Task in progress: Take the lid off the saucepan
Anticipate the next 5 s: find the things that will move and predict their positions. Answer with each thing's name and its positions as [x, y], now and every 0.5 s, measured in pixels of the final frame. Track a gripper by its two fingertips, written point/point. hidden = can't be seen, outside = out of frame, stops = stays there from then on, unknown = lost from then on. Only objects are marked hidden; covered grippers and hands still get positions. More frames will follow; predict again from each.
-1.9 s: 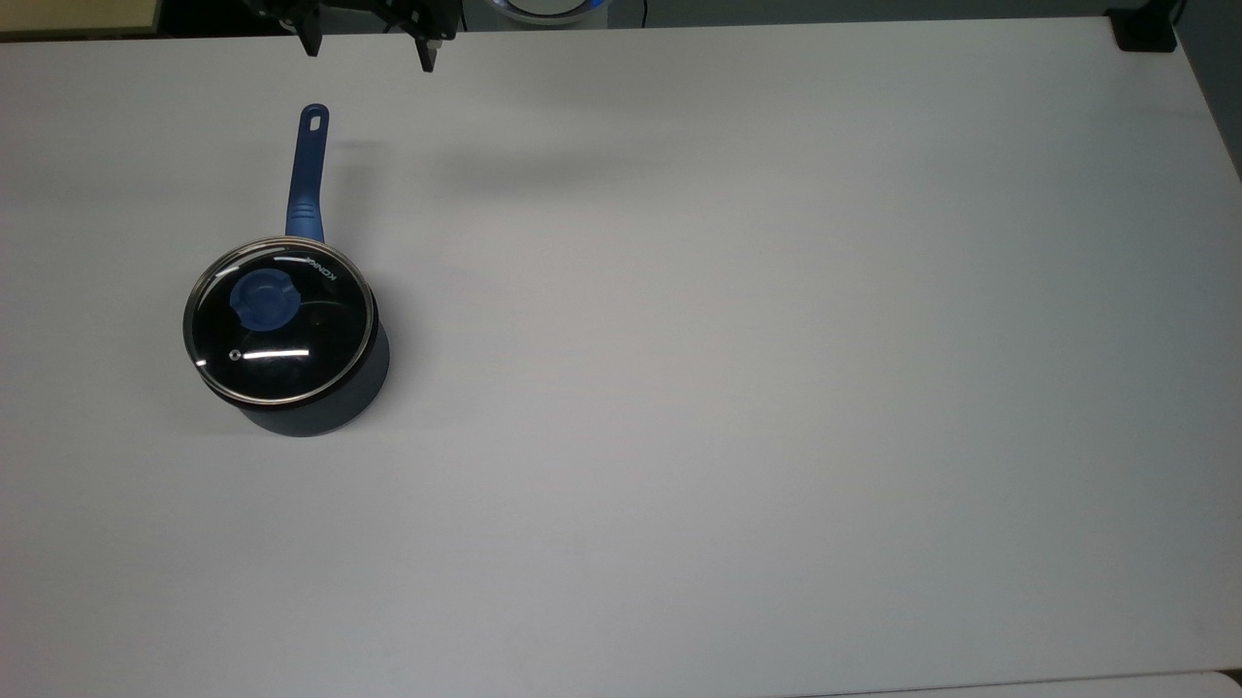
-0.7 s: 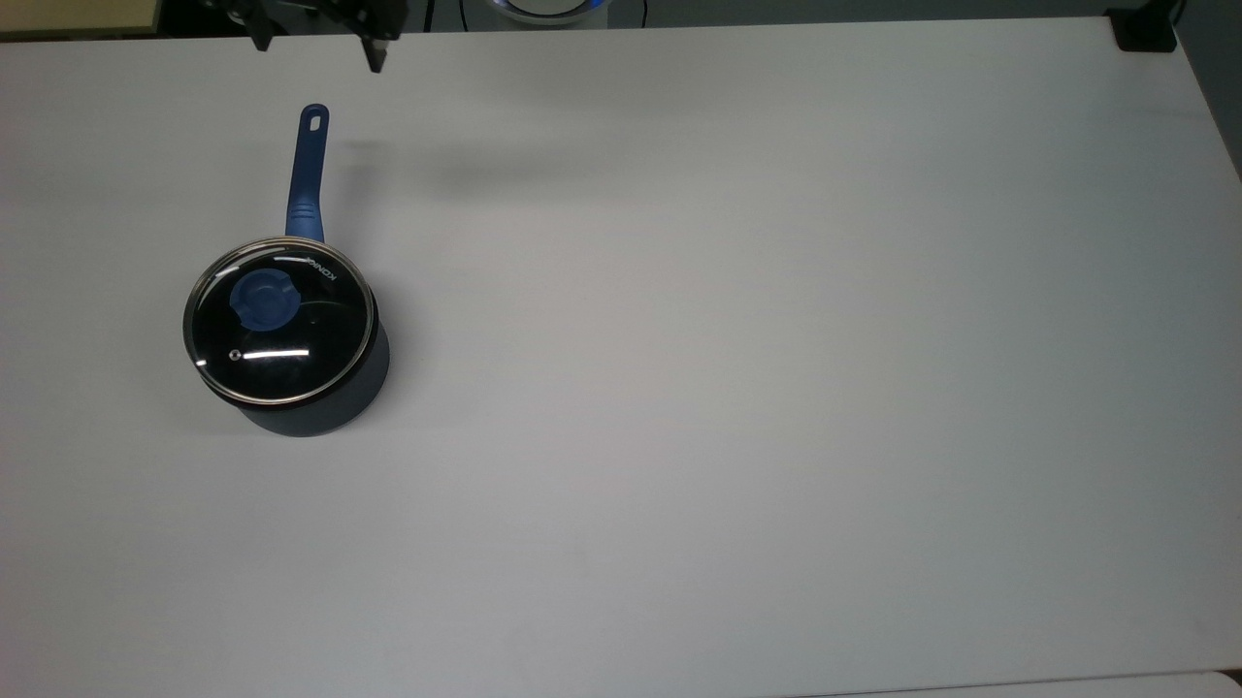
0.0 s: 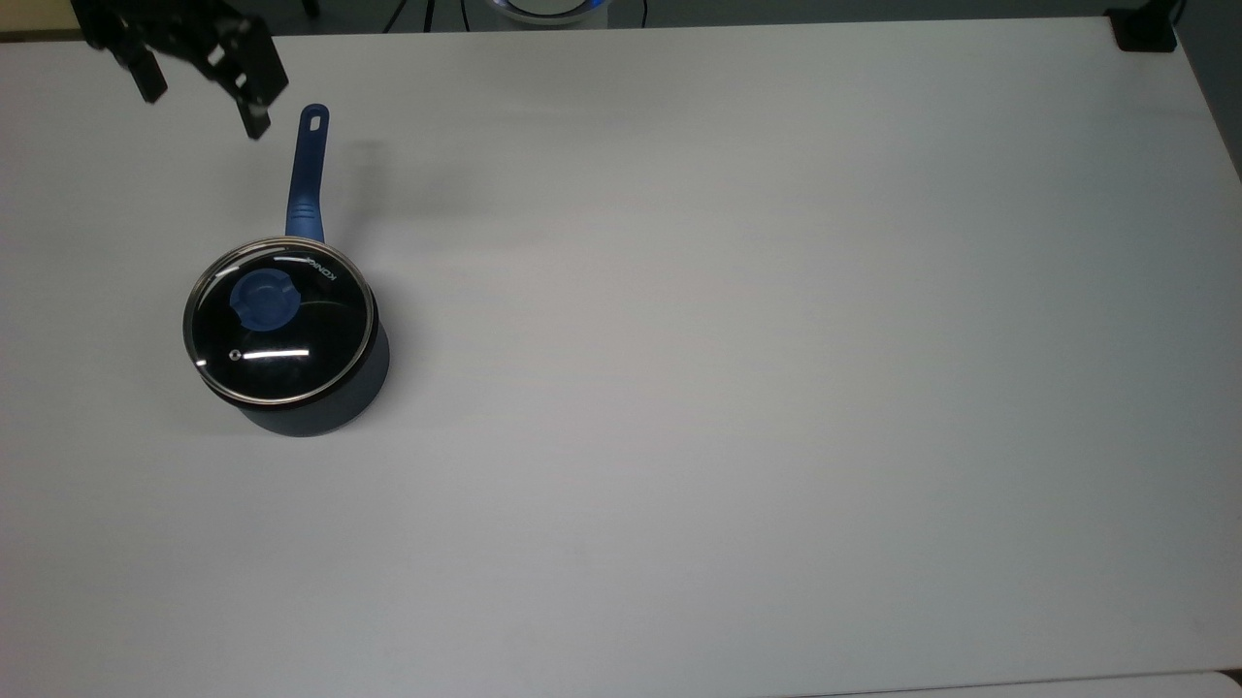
gripper: [168, 109]/[260, 141] [207, 164]/[274, 212] [220, 202]/[270, 262] [226, 241]/[278, 301] [229, 251]/[283, 312] [259, 280]/[317, 339] [223, 281]/[273, 335] [226, 280]/[278, 337] [240, 290]/[295, 347] [248, 302]/[288, 343] [242, 300]/[282, 342]

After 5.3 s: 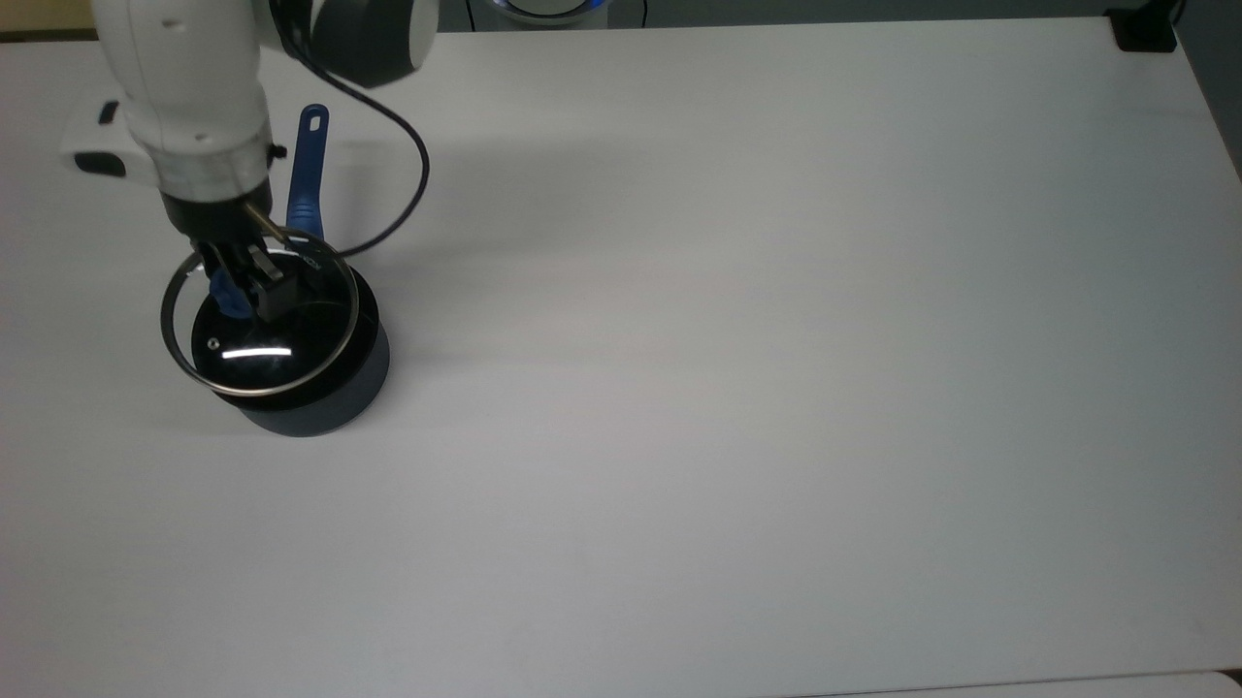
glass lid with blue knob: [260, 312] [298, 294] [374, 289] [466, 285] [501, 256] [501, 241] [511, 200] [548, 182] [586, 211] [600, 237] [605, 245]
gripper: [227, 285]/[267, 328] [265, 268]/[310, 309] [343, 265]/[396, 300] [434, 268]/[492, 298] [468, 242]/[529, 262] [469, 230]/[530, 249] [481, 189]/[542, 202] [531, 174]/[591, 181] [566, 202]/[623, 212] [583, 235]/[637, 247] [585, 238]/[639, 250]

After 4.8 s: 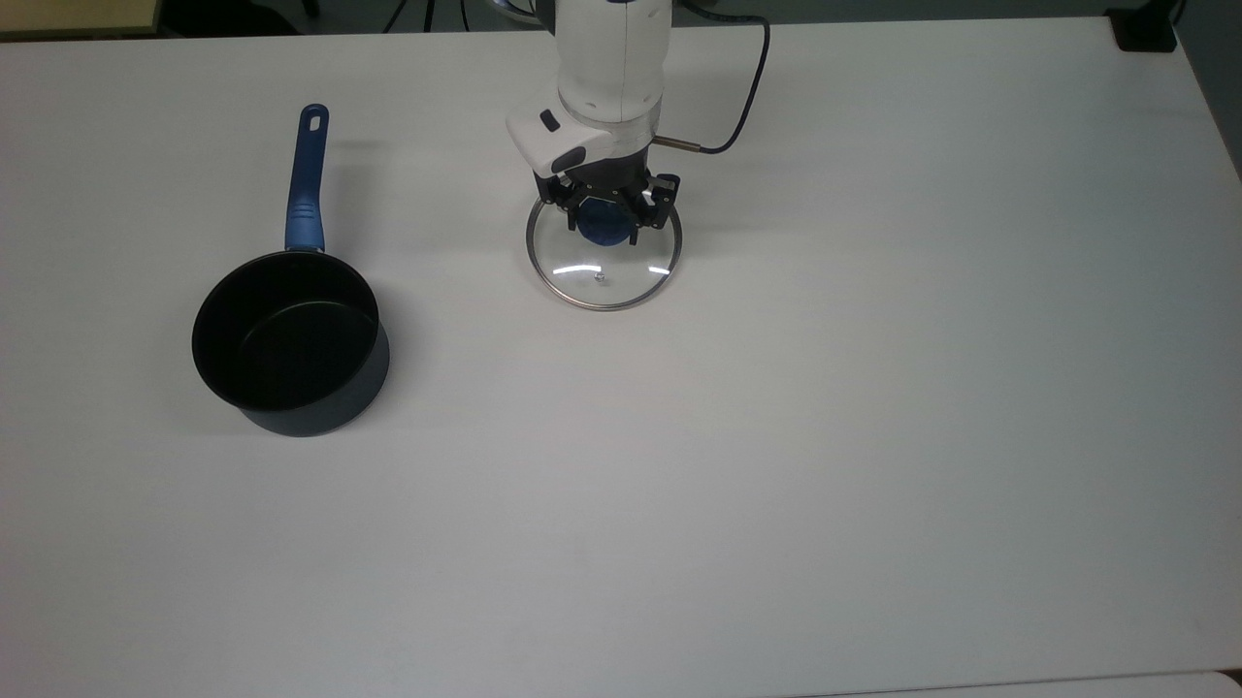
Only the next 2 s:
gripper: [585, 236]/[640, 248] [590, 241]/[644, 253] [583, 243]/[654, 257] [551, 199]/[633, 216] [423, 86]/[519, 93]

